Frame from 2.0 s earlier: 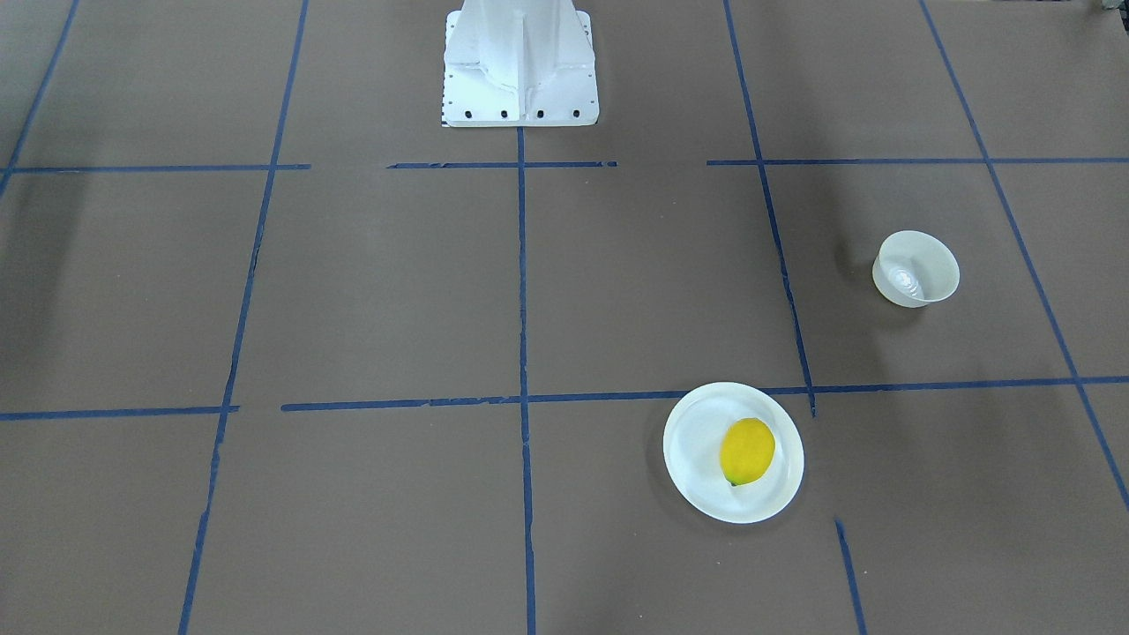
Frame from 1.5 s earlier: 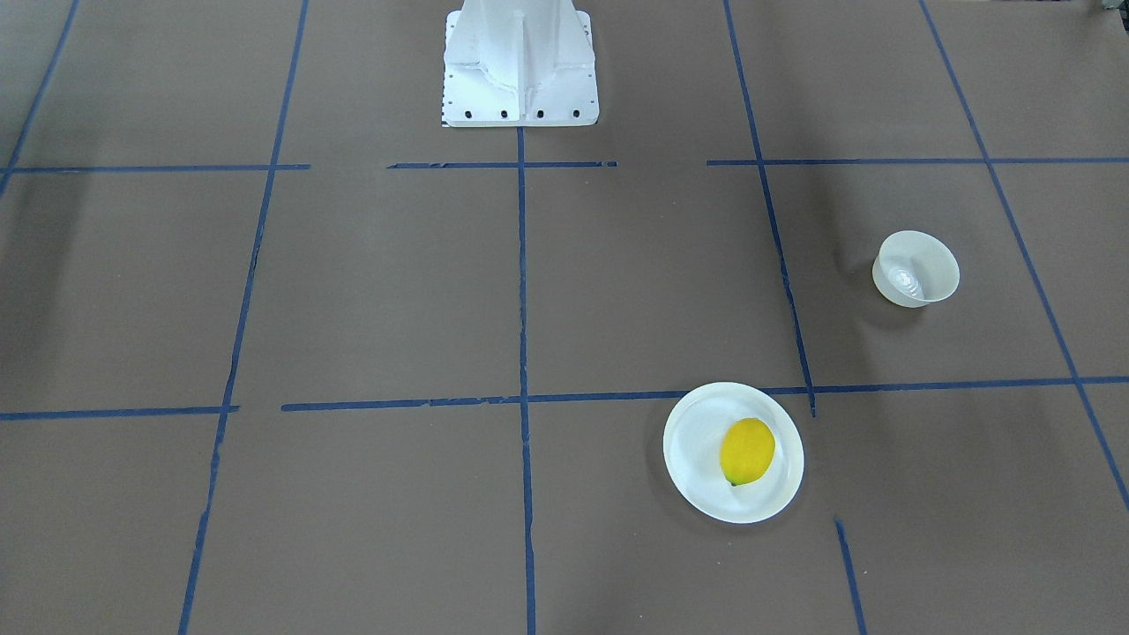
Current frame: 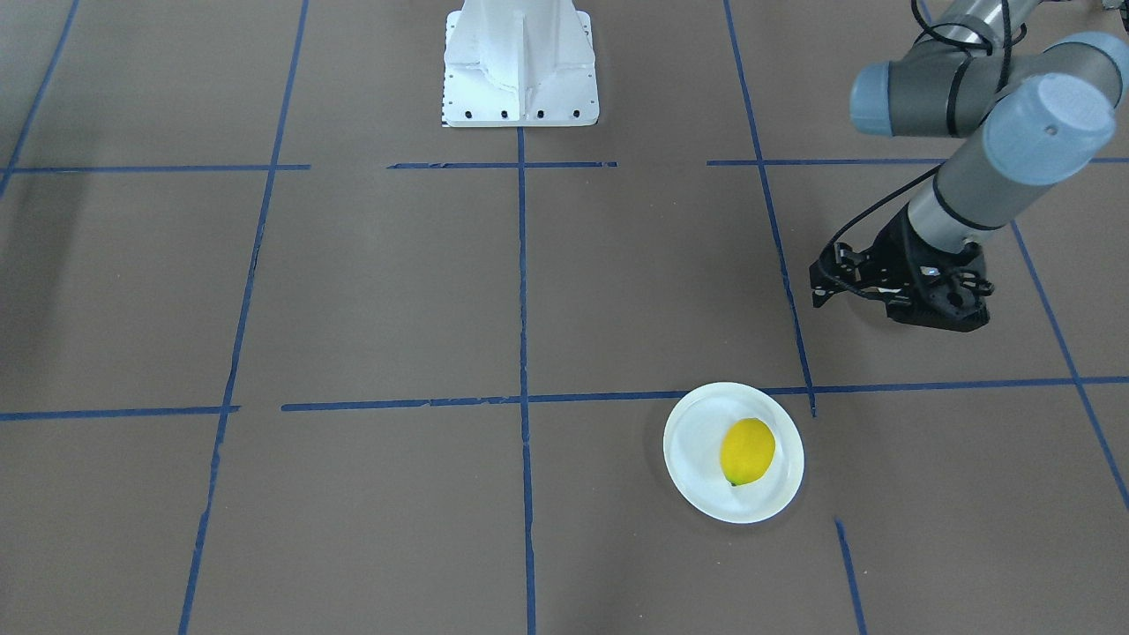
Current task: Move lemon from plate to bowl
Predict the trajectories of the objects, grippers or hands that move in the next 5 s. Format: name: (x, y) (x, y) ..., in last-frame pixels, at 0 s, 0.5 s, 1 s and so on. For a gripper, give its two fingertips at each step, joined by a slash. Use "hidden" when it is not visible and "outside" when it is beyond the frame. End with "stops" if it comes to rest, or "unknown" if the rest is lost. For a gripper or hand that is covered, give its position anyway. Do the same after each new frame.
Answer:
yellow lemon: (746, 452) (746, 452) (746, 452) (746, 452) (746, 454) (746, 456) (767, 435) (830, 372) (886, 316) (911, 294) (936, 273)
robot's left gripper: (886, 312)/(818, 301) (825, 366)/(758, 359) (805, 423)/(739, 419) (789, 440)/(724, 436) (776, 449)/(713, 445) (773, 452)/(711, 449) (784, 456)/(736, 453) (843, 383)/(794, 380) (913, 303)/(867, 302) (951, 271)/(909, 272) (952, 267)/(911, 268)

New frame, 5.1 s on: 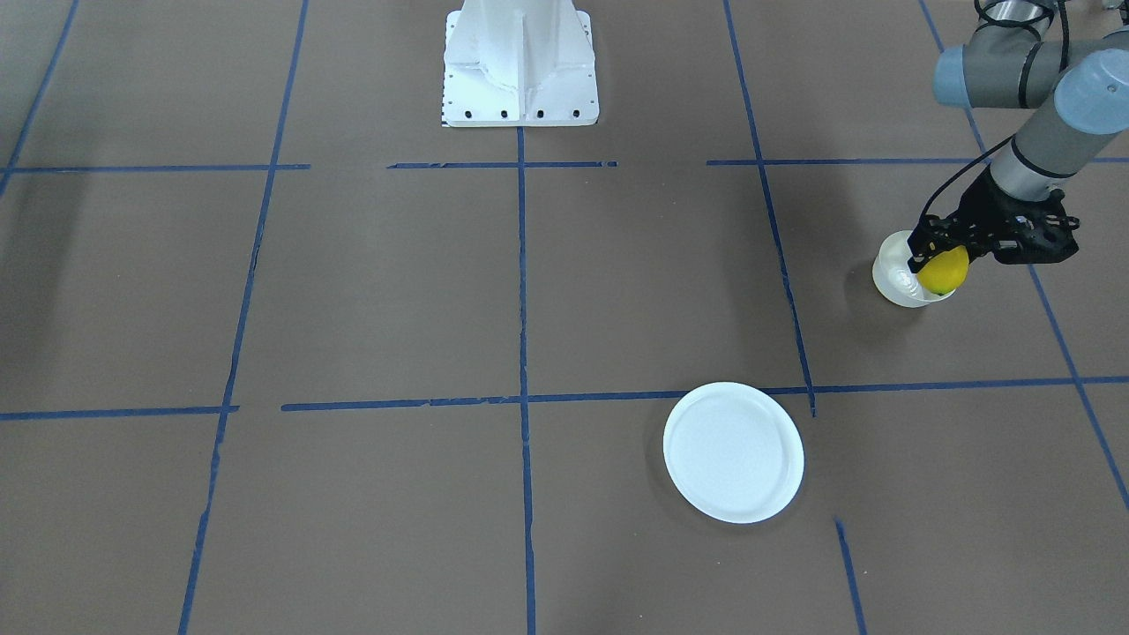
yellow lemon: (942, 268) (909, 266) stops
robot's left gripper: (952, 267)/(912, 268) (961, 263)/(905, 264) (947, 259)/(891, 256) (1009, 270)/(945, 261) (1127, 283)/(1056, 272) outside outside outside outside stops

